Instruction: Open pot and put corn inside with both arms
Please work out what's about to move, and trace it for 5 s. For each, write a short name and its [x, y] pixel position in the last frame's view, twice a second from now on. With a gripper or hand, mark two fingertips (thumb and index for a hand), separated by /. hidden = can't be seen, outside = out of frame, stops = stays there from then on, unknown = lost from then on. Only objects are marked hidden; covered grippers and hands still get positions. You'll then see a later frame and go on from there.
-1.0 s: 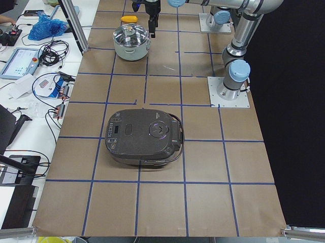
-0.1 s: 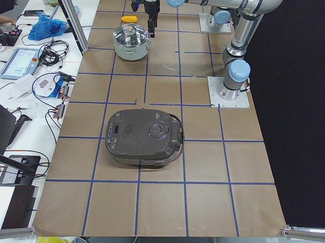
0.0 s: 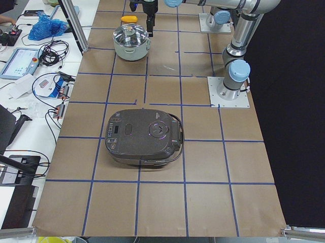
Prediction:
glass pot lid: [131, 34] [131, 34] [131, 34] [130, 34] [129, 32] [129, 30] [126, 46] [123, 68] [124, 81] [125, 88] [126, 88]
yellow corn cob: [129, 19] [129, 19] [129, 19] [129, 19] [129, 19] [129, 19] [128, 15] [127, 9] [126, 21] [126, 34] [127, 36]
right gripper: [151, 37]/[150, 33] [138, 33]/[138, 29] [130, 32]/[130, 28] [128, 32]/[128, 28] [127, 29]/[127, 26] [127, 27]/[126, 24] [123, 44]/[123, 40] [119, 66]/[119, 62] [120, 79]/[121, 74] [125, 81]/[125, 77] [132, 67]/[132, 63]
left gripper: outside outside outside outside outside outside outside [127, 14]/[127, 9] [126, 27]/[126, 22] [126, 39]/[126, 35] [127, 39]/[127, 35]
human hand: [12, 24]/[16, 25] [12, 24]/[16, 25] [12, 24]/[16, 25] [13, 22]/[17, 22] [14, 16]/[20, 14] [15, 10]/[23, 6] [23, 9]/[31, 6] [33, 9]/[41, 8] stops

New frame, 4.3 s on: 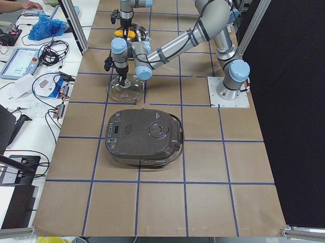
yellow corn cob: [125, 34] [127, 35] [129, 37] stops
right gripper: [122, 86]/[123, 82] [130, 72]/[130, 67] [137, 58]/[137, 53] [144, 45]/[143, 40] [149, 41]/[148, 36] [153, 38]/[152, 33] [154, 38]/[153, 33] stops

